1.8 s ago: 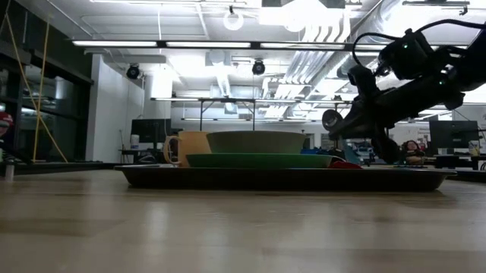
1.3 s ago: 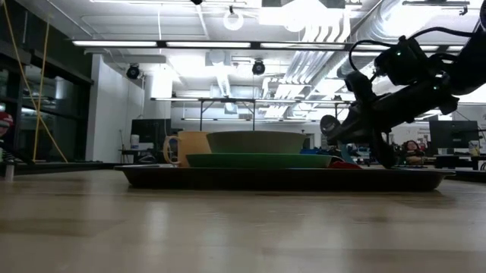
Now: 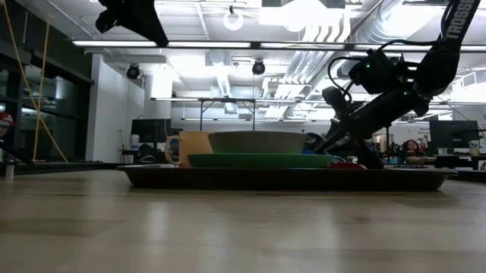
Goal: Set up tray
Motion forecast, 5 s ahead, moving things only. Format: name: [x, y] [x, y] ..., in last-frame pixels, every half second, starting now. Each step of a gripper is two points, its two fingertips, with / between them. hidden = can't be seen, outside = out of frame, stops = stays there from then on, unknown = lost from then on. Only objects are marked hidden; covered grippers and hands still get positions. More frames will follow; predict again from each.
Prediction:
dark tray: [288, 179] [294, 179] [298, 179] [299, 180] [301, 180] [305, 180] [308, 180] stops
green plate: [260, 161] [265, 161] [267, 161] [268, 161] [268, 161] [269, 161] stops
grey bowl: [257, 144] [261, 144] [264, 144] [265, 144] [264, 144] [265, 144] stops
orange mug: [193, 150] [197, 150] [199, 150] [200, 150] [202, 150] [205, 150] stops
red napkin: [347, 166] [351, 167] [354, 167] [356, 167] [358, 167] [363, 167] [367, 167] stops
light blue plastic knife: [335, 159] [339, 159] [342, 160] [343, 160] [345, 161] [348, 162] stops
robot's left gripper: [168, 45]/[169, 44] [166, 46]/[167, 45] [167, 45]/[168, 44] [167, 45]/[168, 44] [167, 45]/[168, 44] [164, 47]/[165, 46] [163, 48]/[164, 47] [162, 49]/[163, 48] [160, 50]/[161, 50] [159, 51]/[160, 51] [156, 53]/[157, 53]
robot's right gripper: [313, 153]/[313, 153] [321, 154]/[321, 154] [322, 156]/[322, 156] [324, 158]/[324, 158] [327, 160]/[327, 160] [331, 164]/[331, 164] stops

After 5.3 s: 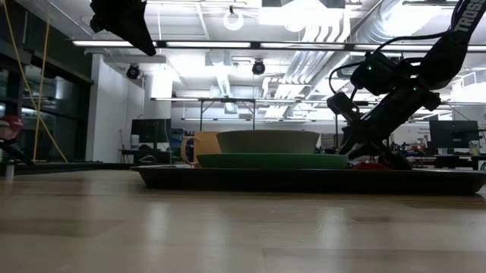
robot's left gripper: [155, 54]/[156, 53] [154, 55]/[155, 54] [151, 56]/[152, 56] [150, 57]/[151, 57] [148, 58]/[149, 58] [147, 59]/[148, 58] [146, 60]/[147, 59] [139, 68]/[141, 68] [134, 101]/[136, 100] [128, 106]/[130, 105] [128, 106]/[129, 106]
robot's right gripper: [330, 164]/[330, 164] [330, 163]/[331, 164] [327, 160]/[337, 170] [316, 147]/[327, 161] [306, 128]/[313, 141] [300, 95]/[302, 109] [301, 91]/[302, 105] [304, 97]/[304, 105] [303, 108]/[303, 115] [321, 116]/[322, 121] [325, 136]/[325, 140]

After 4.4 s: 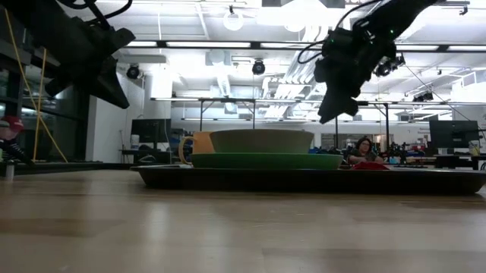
robot's right gripper: [317, 115]/[319, 121] [326, 130]/[326, 134] [318, 151]/[318, 154] [315, 160]/[314, 162] [315, 168]/[315, 169] [315, 170]/[314, 172] [315, 171]/[315, 173] [314, 170]/[314, 171] [318, 171]/[318, 172] [319, 172]/[319, 172] [312, 169]/[312, 169]

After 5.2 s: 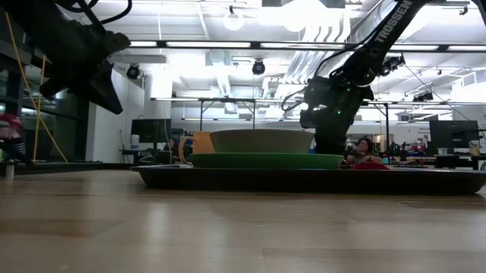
robot's right gripper: [313, 169]/[313, 169] [312, 167]/[312, 167] [311, 165]/[311, 165] [312, 161]/[312, 161] [313, 158]/[313, 159] [313, 160]/[316, 163] [312, 162]/[316, 165] [313, 169]/[317, 173] [311, 169]/[314, 172] [312, 170]/[312, 170] [315, 175]/[315, 175]

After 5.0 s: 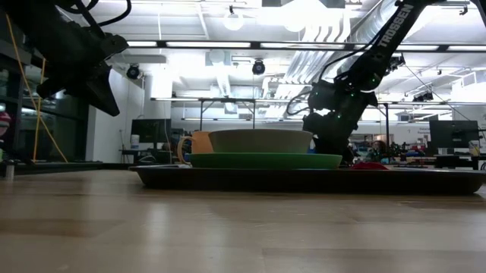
robot's right gripper: [315, 175]/[315, 175] [313, 174]/[313, 174] [310, 168]/[310, 168] [308, 165]/[308, 165] [310, 165]/[314, 168] [309, 165]/[314, 169] [305, 165]/[310, 170] [304, 167]/[309, 171] [307, 169]/[307, 169] [308, 174]/[308, 174] [314, 168]/[314, 168]

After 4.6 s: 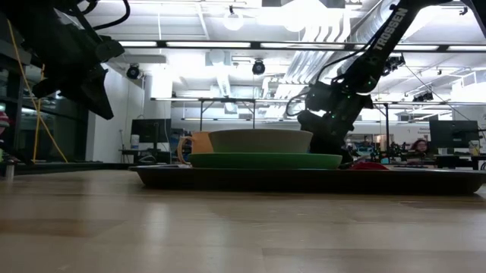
robot's right gripper: [308, 174]/[308, 174] [316, 168]/[316, 168] [314, 162]/[314, 162] [333, 162]/[336, 165] [343, 152]/[345, 154] [339, 153]/[339, 154] [332, 152]/[336, 155] [338, 163]/[345, 166] [339, 174]/[345, 176] [340, 180]/[344, 180] [337, 179]/[338, 179]

